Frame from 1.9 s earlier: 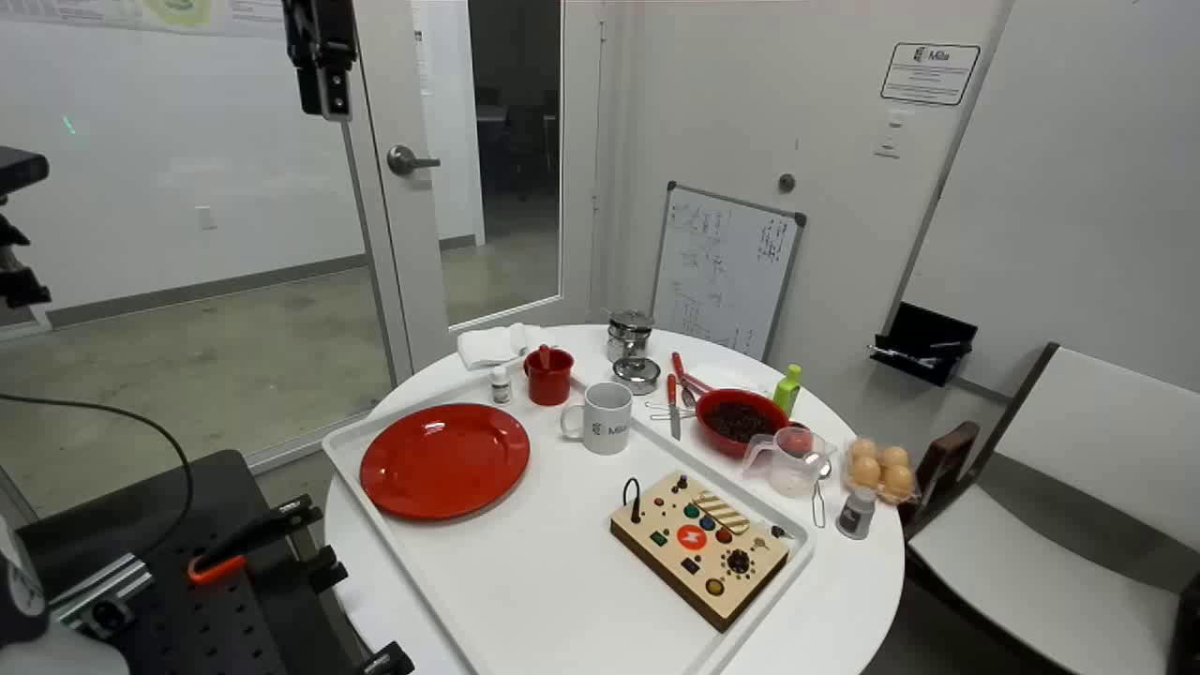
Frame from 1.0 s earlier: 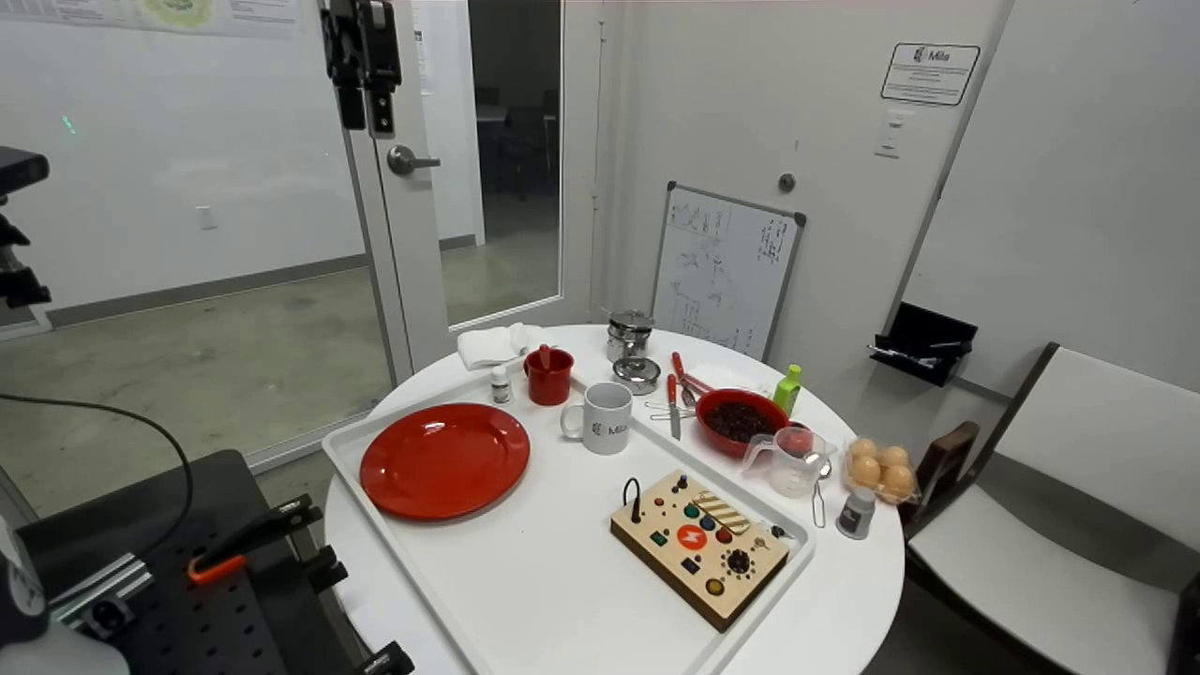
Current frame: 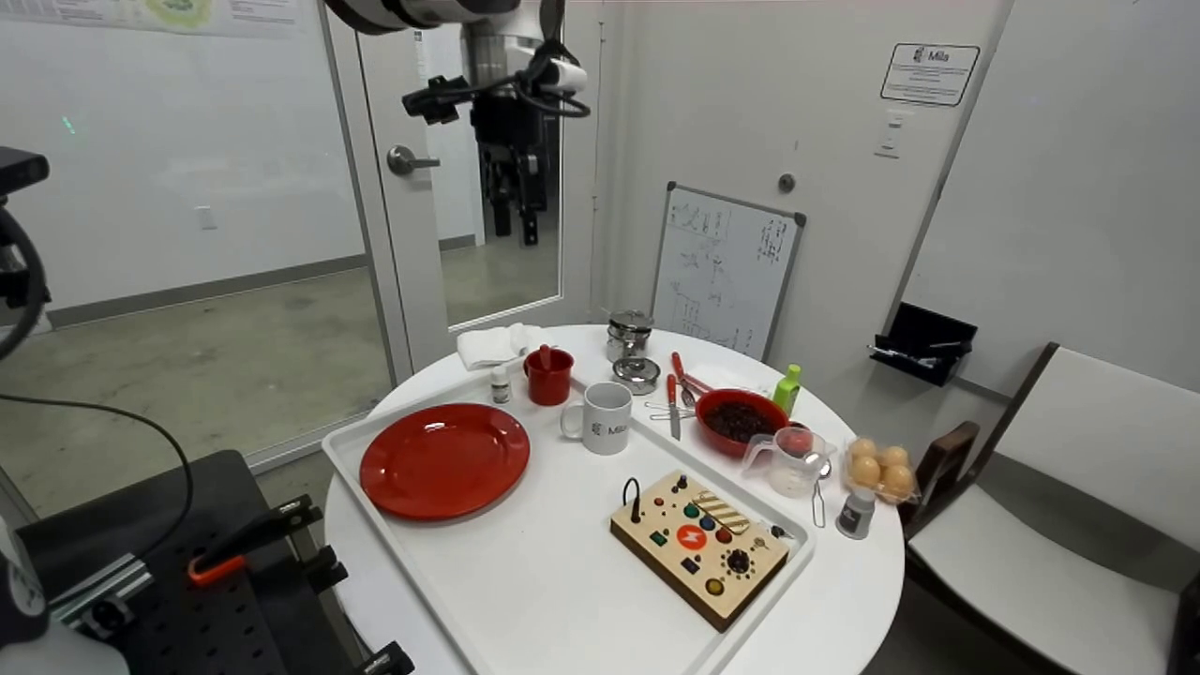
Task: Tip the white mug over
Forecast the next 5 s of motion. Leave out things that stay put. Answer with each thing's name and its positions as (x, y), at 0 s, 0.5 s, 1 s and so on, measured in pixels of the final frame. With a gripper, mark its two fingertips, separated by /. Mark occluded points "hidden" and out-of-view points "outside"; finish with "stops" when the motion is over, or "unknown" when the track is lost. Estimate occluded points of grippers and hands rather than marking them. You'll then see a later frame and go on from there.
gripper: (528, 250)/(504, 237) (537, 269)/(518, 250) (545, 291)/(525, 272) (591, 335)/(572, 314) (607, 366)/(589, 343) (608, 373)/(591, 351) (612, 396)/(595, 373) (615, 402)/(598, 379) (615, 403)/(599, 383) (609, 405)/(602, 396) (607, 402)/(606, 400)

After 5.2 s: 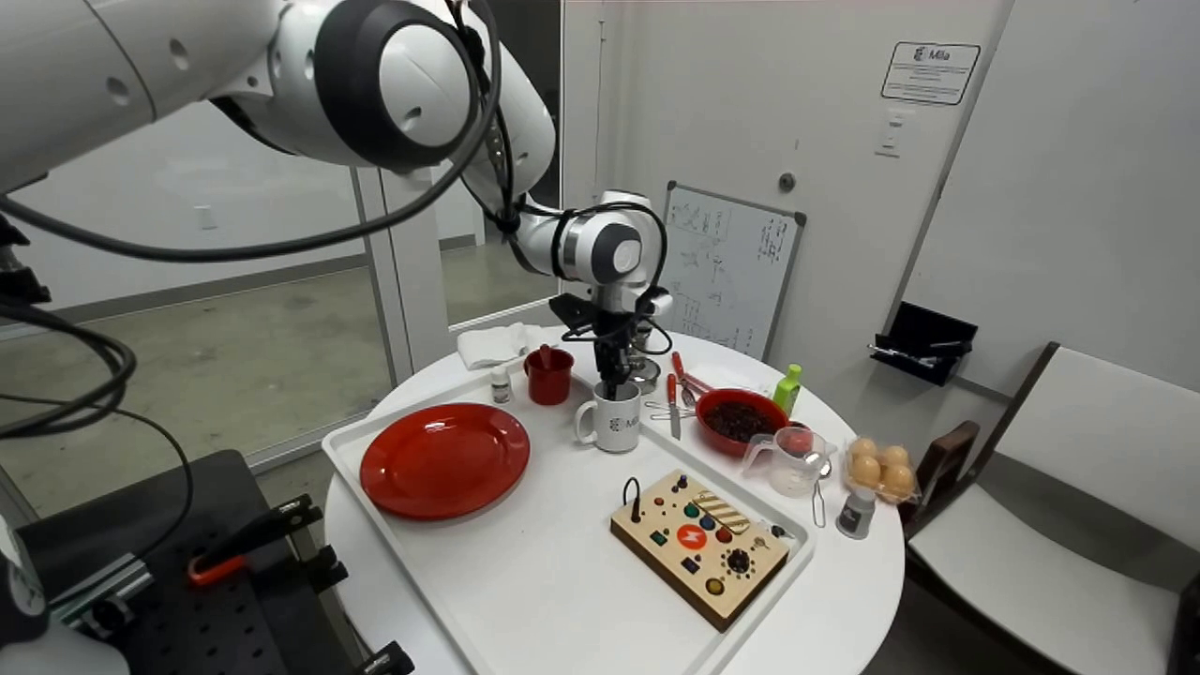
white mug: (611, 416) (609, 411) (595, 409) (581, 402) (568, 394) (561, 390) (559, 405) (572, 407) stops
gripper: (607, 402)/(606, 400) (605, 394)/(604, 392) (587, 388)/(585, 385) (583, 367)/(580, 364) (567, 355)/(564, 351) (559, 366)/(556, 362) (557, 383)/(554, 379) (575, 387)/(573, 383) (580, 387)/(578, 383) stops

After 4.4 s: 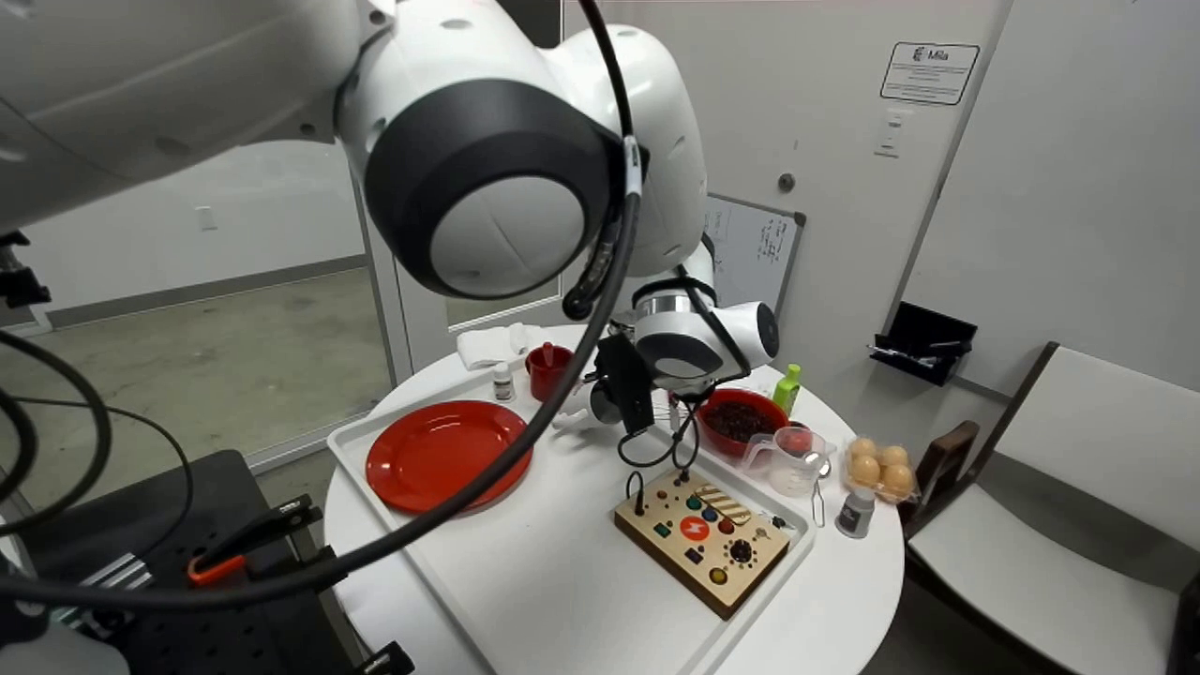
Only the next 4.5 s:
gripper: (586, 388)/(584, 384) (589, 387)/(588, 383) (577, 384)/(577, 380) (575, 399)/(577, 385) (579, 419)/(583, 378) (595, 422)/(595, 374) (611, 415)/(604, 369) (624, 389)/(605, 346) (634, 367)/(604, 336) (642, 367)/(610, 340)

